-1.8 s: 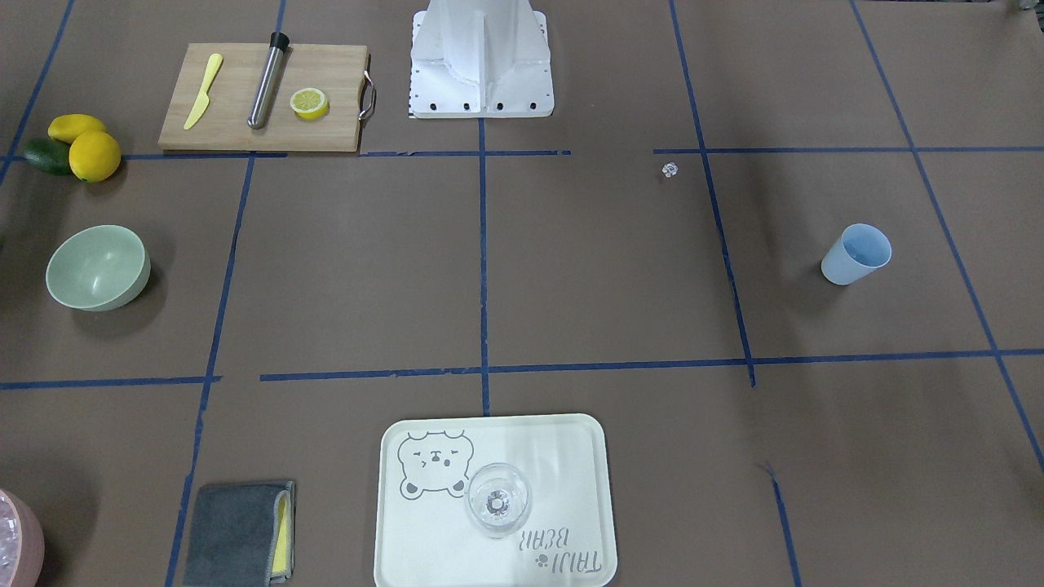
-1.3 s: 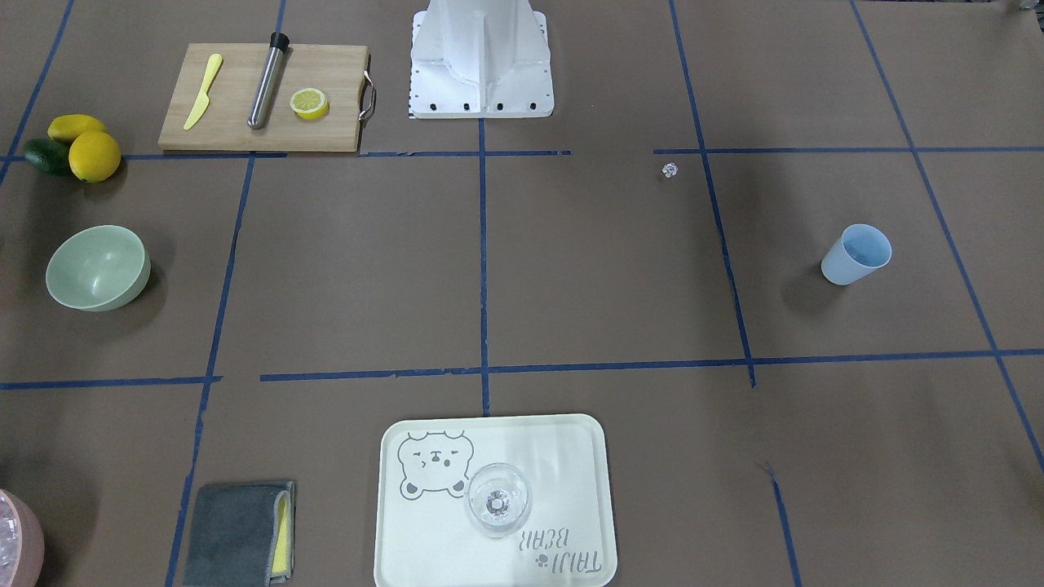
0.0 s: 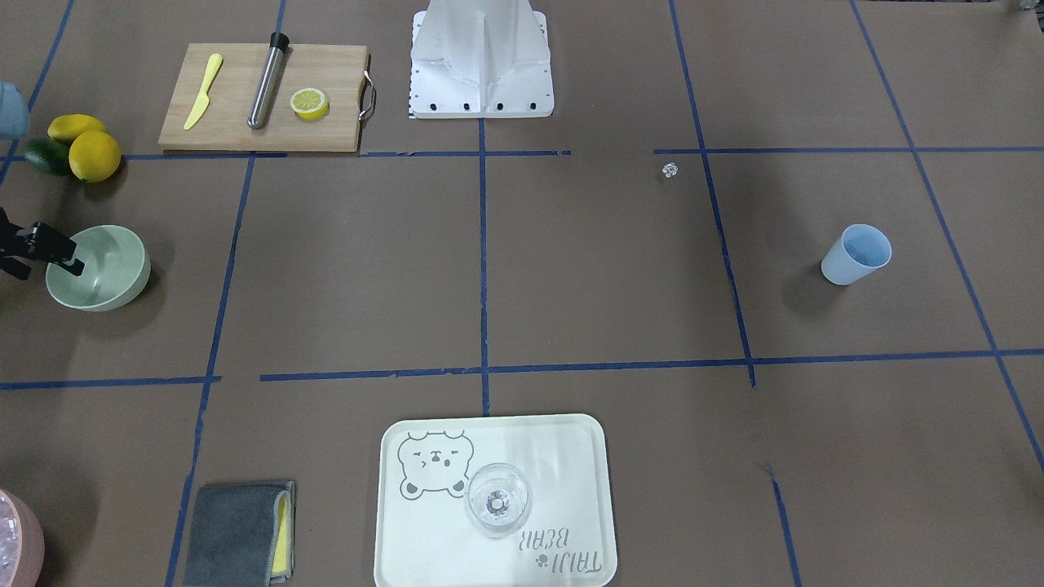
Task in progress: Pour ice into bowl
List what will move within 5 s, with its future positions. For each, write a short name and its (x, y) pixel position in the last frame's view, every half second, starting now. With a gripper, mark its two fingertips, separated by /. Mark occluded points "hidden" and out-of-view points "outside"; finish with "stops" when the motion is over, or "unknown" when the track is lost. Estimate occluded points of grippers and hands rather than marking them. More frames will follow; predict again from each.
green bowl: (98, 269) (105, 268) (198, 261) (302, 254) (407, 247) (536, 232) (581, 246) (599, 254) stops
robot's left gripper: outside outside outside outside outside/(994, 237) (968, 236)/(905, 226) (933, 228)/(873, 222) (891, 220)/(835, 217) (890, 214)/(836, 214) (881, 222)/(829, 224) (871, 240)/(819, 243)
robot's right gripper: (80, 271)/(29, 276) (86, 279)/(67, 281) (90, 270)/(87, 270) (181, 268)/(179, 269) (363, 259)/(360, 259) (496, 235)/(493, 235) (554, 251)/(551, 251) (563, 252)/(553, 251) (594, 244)/(546, 241) (592, 235)/(535, 230) (557, 223)/(496, 219)

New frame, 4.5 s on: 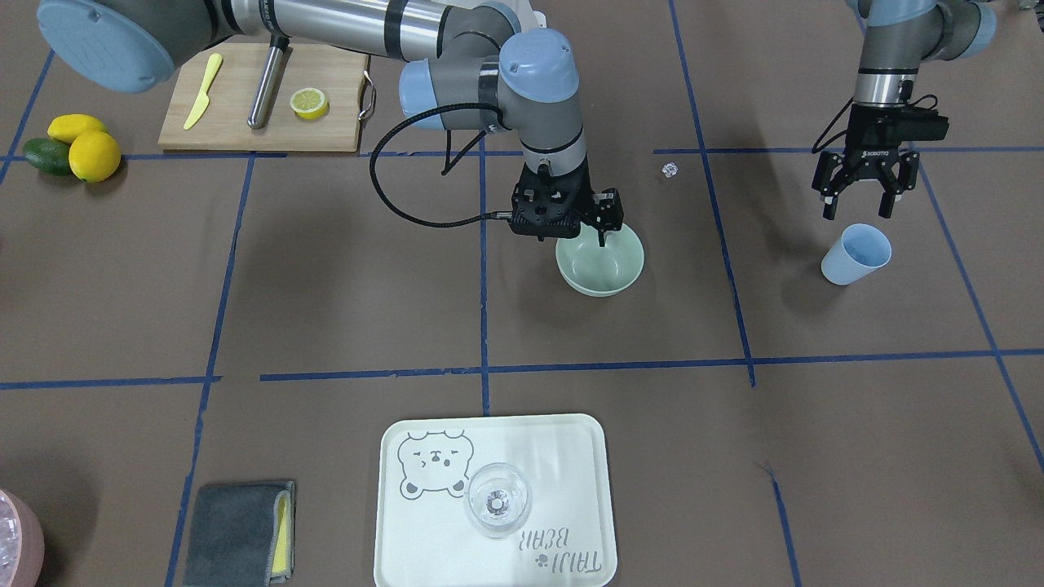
light blue cup: (855, 254) (855, 254) (855, 254) (855, 254) (855, 254) (853, 254) (852, 253) (833, 255) (771, 262) (742, 256) (731, 242)
robot's left gripper: (881, 221)/(829, 223) (871, 239)/(820, 242) (879, 248)/(827, 253) (877, 258)/(825, 263) (874, 261)/(822, 267) (875, 264)/(826, 270) (877, 270)/(838, 274) (855, 267)/(810, 267) (779, 281)/(732, 279) (770, 281)/(721, 282) (764, 257)/(721, 267)
robot's right gripper: (594, 237)/(537, 232) (558, 223)/(498, 218) (550, 228)/(488, 223) (547, 232)/(485, 227) (546, 232)/(484, 228) (545, 232)/(483, 227) (502, 223)/(440, 220) (444, 217)/(384, 216) (418, 223)/(359, 223) stops

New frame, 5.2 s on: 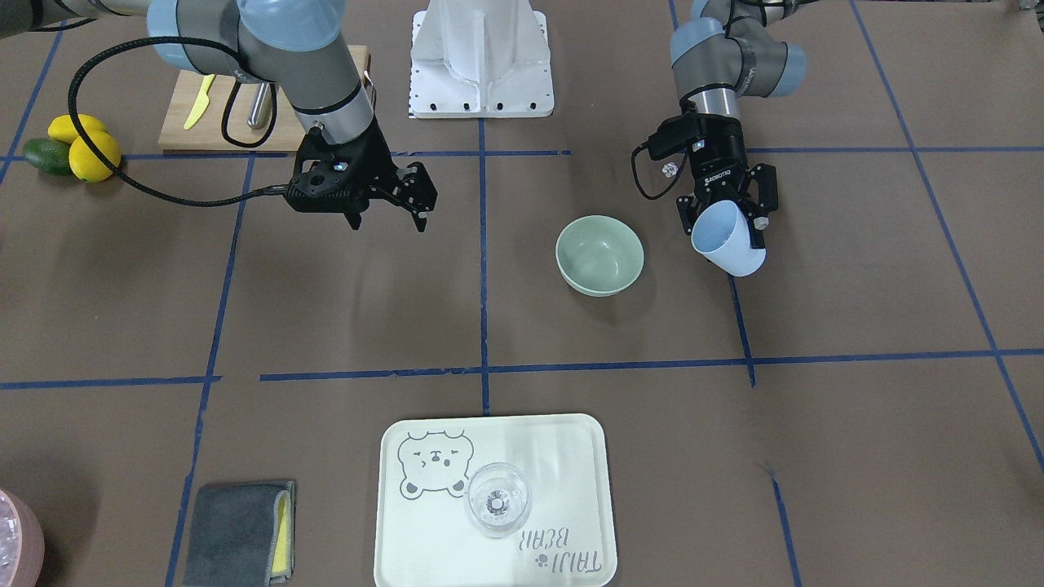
light blue cup: (728, 238) (697, 233) (684, 233) (682, 236) (681, 237) (684, 235) (687, 233) (685, 228) (699, 220) (713, 211) (750, 203)
robot's left gripper: (757, 251)/(718, 262) (716, 241)/(688, 254) (690, 245)/(677, 259) (688, 244)/(689, 258) (690, 244)/(695, 257) (693, 241)/(702, 255) (693, 240)/(703, 253) (693, 234)/(701, 249) (706, 224)/(708, 241) (718, 228)/(718, 235) (761, 218)/(737, 219)
robot's right gripper: (419, 227)/(360, 226) (420, 226)/(361, 225) (421, 225)/(361, 224) (422, 225)/(362, 224) (426, 223)/(367, 222) (427, 222)/(368, 221) (428, 222)/(368, 221) (428, 222)/(369, 221) (436, 219)/(376, 218) (439, 217)/(379, 217) (445, 214)/(385, 213)

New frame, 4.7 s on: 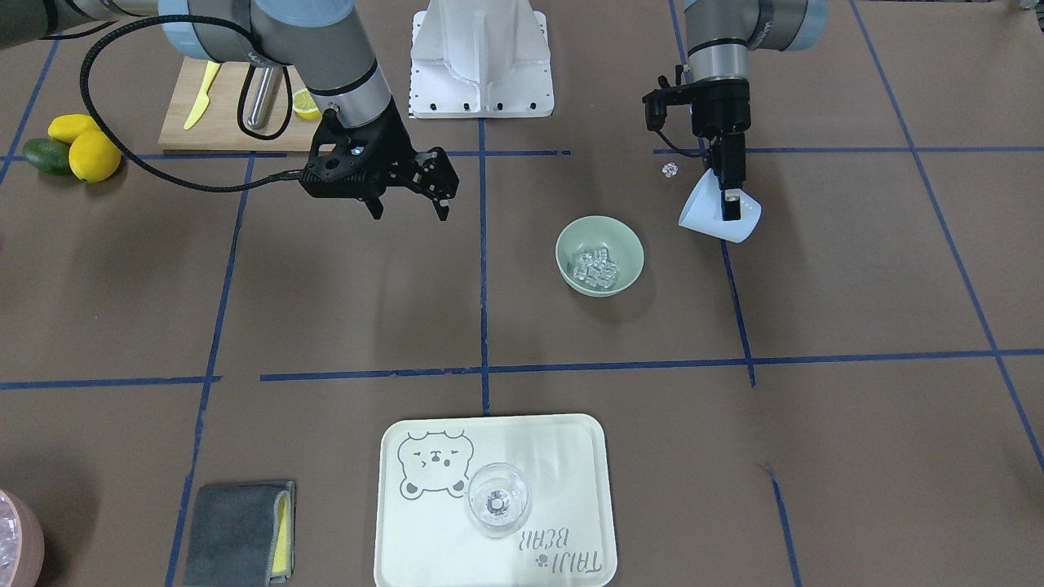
light blue cup: (719, 207) (778, 200) (817, 197) (847, 199) (850, 214) (854, 229) (856, 241) stops
robot's left gripper: (732, 223)/(723, 227) (801, 217)/(765, 218) (862, 216)/(814, 215) (873, 220)/(825, 217) (877, 236)/(834, 233) (869, 255)/(829, 254) (870, 258)/(830, 257) (876, 255)/(831, 255) (878, 250)/(824, 249) (885, 239)/(830, 236) (905, 235)/(846, 232)
robot's right gripper: (441, 216)/(381, 215) (448, 212)/(389, 212) (455, 207)/(396, 207) (457, 206)/(398, 205) (462, 203)/(403, 203) (476, 194)/(417, 194) (479, 192)/(420, 192) (491, 191)/(432, 191) (525, 211)/(467, 208) (557, 235)/(501, 232) (571, 253)/(516, 248)

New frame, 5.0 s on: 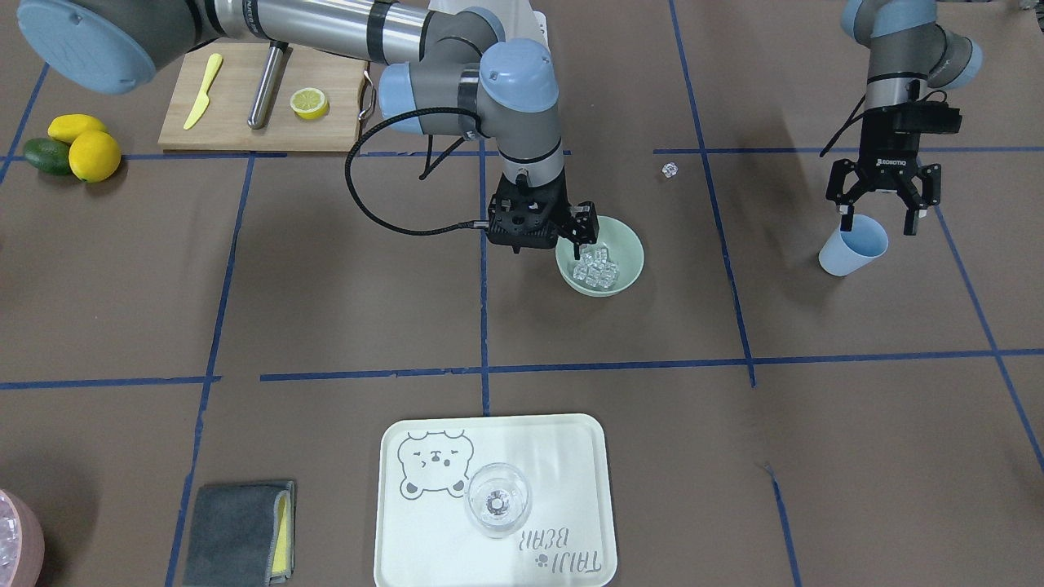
green bowl: (599, 256) (599, 254) (599, 251) (566, 252) (413, 266) (260, 279) (161, 287) (136, 289) (112, 290) (103, 290) (103, 290)
ice cubes: (595, 269) (595, 266) (595, 263) (565, 263) (420, 275) (274, 287) (181, 294) (157, 294) (133, 295) (124, 295) (124, 295)
robot's left gripper: (906, 235)/(847, 232) (933, 237)/(869, 233) (968, 245)/(899, 237) (969, 276)/(896, 268) (947, 300)/(866, 293) (939, 305)/(854, 300) (939, 305)/(854, 301) (939, 306)/(854, 302) (945, 305)/(860, 301) (1034, 296)/(949, 281) outside
robot's right gripper: (572, 254)/(517, 248) (574, 260)/(523, 255) (555, 260)/(547, 260) (545, 254)/(542, 254) (404, 272)/(402, 272) (226, 294)/(223, 294) (92, 287)/(89, 287) (64, 291)/(55, 291) (30, 277)/outside outside outside

